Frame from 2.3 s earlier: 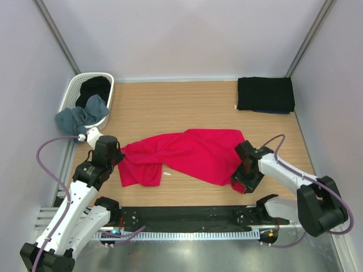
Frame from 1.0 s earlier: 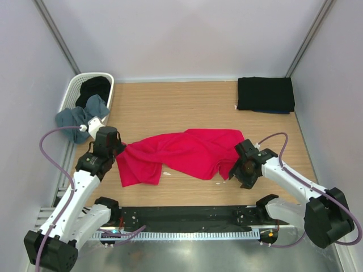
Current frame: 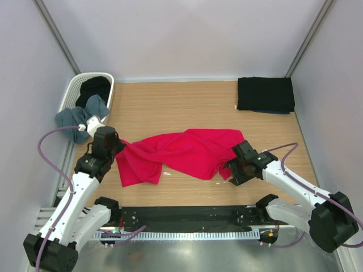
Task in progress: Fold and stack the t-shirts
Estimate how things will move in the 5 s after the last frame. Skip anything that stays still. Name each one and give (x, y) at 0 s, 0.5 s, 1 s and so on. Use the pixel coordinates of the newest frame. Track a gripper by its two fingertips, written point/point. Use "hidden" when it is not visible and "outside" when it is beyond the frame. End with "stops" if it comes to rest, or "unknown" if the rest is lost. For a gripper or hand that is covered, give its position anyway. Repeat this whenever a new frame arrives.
red t-shirt: (184, 155) (184, 155) (184, 155) (184, 155) (183, 154) (173, 140) (168, 115) (165, 100) (172, 115) (190, 147) (197, 146)
robot's left gripper: (120, 140)/(120, 140) (120, 140)/(120, 140) (120, 140)/(120, 140) (120, 140)/(120, 140) (120, 138)/(120, 138) (110, 104)/(110, 104) (87, 71)/(87, 71) (37, 48)/(37, 48) (4, 59)/(4, 59) (103, 43)/(103, 43) (146, 69)/(146, 69)
robot's right gripper: (225, 169)/(230, 180) (225, 169)/(229, 180) (223, 170)/(227, 181) (225, 176)/(226, 178) (239, 171)/(239, 171) (248, 120)/(248, 120) (269, 67)/(269, 67) (292, 54)/(292, 54) (350, 70)/(350, 70) (294, 83)/(294, 83) (259, 102)/(259, 102)

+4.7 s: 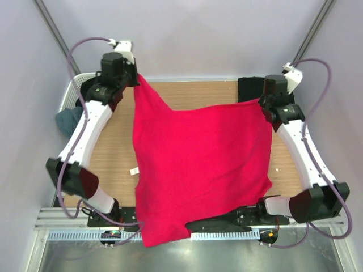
red t-shirt: (198, 160) (197, 137) (198, 127) (199, 127) (199, 127) (199, 129) (199, 133) stops
robot's left gripper: (137, 73)/(137, 73) (150, 62)/(150, 62) (153, 77)/(153, 77) (153, 68)/(153, 68) (151, 83)/(151, 83) (145, 87)/(145, 87) (144, 96)/(144, 96) (148, 114)/(148, 114) (150, 120)/(150, 120) (147, 118)/(148, 118) (138, 98)/(154, 97)
robot's right gripper: (270, 98)/(270, 98) (255, 99)/(255, 99) (263, 87)/(263, 87) (264, 85)/(264, 85) (264, 86)/(264, 86) (267, 86)/(267, 86) (268, 94)/(268, 94) (268, 101)/(268, 101) (269, 104)/(269, 104) (267, 108)/(269, 109) (255, 94)/(269, 99)

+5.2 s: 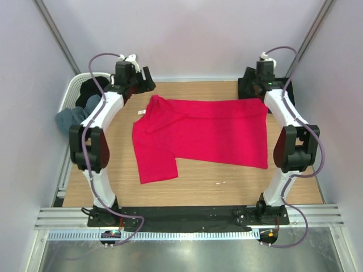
robot's left gripper: (143, 88)/(156, 86) (152, 104)/(160, 103) (151, 103)/(152, 103) (143, 110)/(144, 110) (149, 91)/(157, 90) (154, 97)/(159, 97) (153, 96)/(154, 96) (146, 96)/(146, 96) (143, 96)/(146, 95) (140, 91)/(158, 89) (162, 106)/(175, 106)
robot's right gripper: (241, 87)/(255, 92) (215, 102)/(227, 105) (216, 104)/(228, 107) (218, 108)/(229, 111) (218, 108)/(230, 111) (220, 109)/(231, 112) (220, 109)/(232, 112) (221, 110)/(232, 112) (221, 109)/(232, 112) (217, 103)/(234, 106) (218, 106)/(235, 108)

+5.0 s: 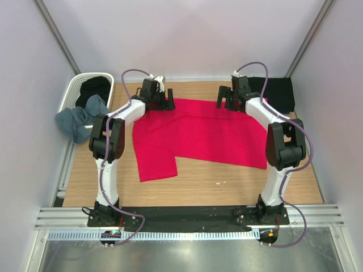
red t-shirt: (198, 134) (198, 134) (198, 134) (198, 134) (198, 134) (198, 134) (198, 134) (198, 134) (198, 134) (196, 135) (188, 145)
robot's left gripper: (162, 107)/(175, 107) (165, 105)/(175, 105) (167, 108)/(174, 108) (166, 110)/(173, 110) (168, 111)/(168, 111) (168, 112)/(168, 112) (177, 129)/(177, 129) (170, 128)/(185, 128) (142, 118)/(151, 114) (142, 131)/(148, 129) (131, 146)/(136, 143)
robot's right gripper: (218, 106)/(235, 109) (218, 107)/(235, 110) (219, 108)/(236, 111) (220, 109)/(237, 111) (220, 109)/(237, 112) (220, 112)/(237, 116) (220, 114)/(236, 118) (219, 115)/(235, 119) (217, 119)/(234, 123) (216, 125)/(232, 130) (208, 133)/(224, 138)

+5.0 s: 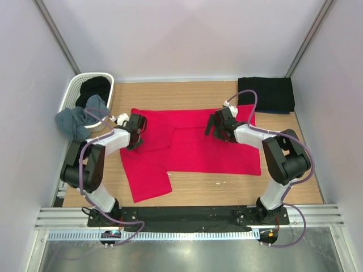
robot's left gripper: (130, 147)/(135, 144) (119, 148)/(132, 141) (121, 177)/(135, 165) (129, 198)/(139, 188) (129, 204)/(136, 197) (133, 204)/(135, 202) (134, 197)/(134, 197) (133, 191)/(133, 191) (133, 188)/(133, 188) (133, 187)/(133, 187) (135, 162)/(135, 162)
robot's right gripper: (207, 134)/(224, 138) (209, 132)/(226, 137) (224, 144)/(241, 152) (239, 155)/(257, 165) (242, 159)/(260, 168) (251, 160)/(268, 172) (252, 167)/(268, 181) (256, 172)/(264, 183) (259, 175)/(263, 180) (260, 175)/(261, 176) (262, 168)/(262, 168)

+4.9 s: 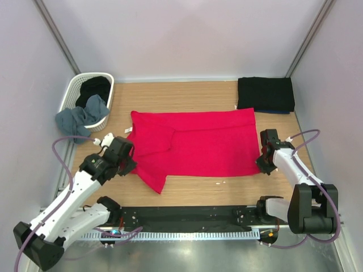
red t-shirt: (190, 146) (192, 140) (192, 136) stops
robot's left gripper: (134, 166)/(134, 166) (136, 137)/(136, 137) (142, 119)/(143, 119) (139, 114)/(139, 114) (139, 111)/(139, 111) (144, 107)/(144, 107) (144, 108)/(144, 108) (146, 113)/(147, 113) (134, 104)/(153, 98) (142, 142)/(157, 131) (148, 140)/(160, 130)
robot's right gripper: (262, 171)/(262, 171) (260, 158)/(260, 158) (259, 147)/(259, 147) (259, 141)/(259, 141) (259, 139)/(259, 139) (257, 139)/(257, 139) (257, 139)/(257, 139) (257, 139)/(257, 139) (255, 121)/(271, 133) (243, 118)/(261, 126) (242, 120)/(260, 128)

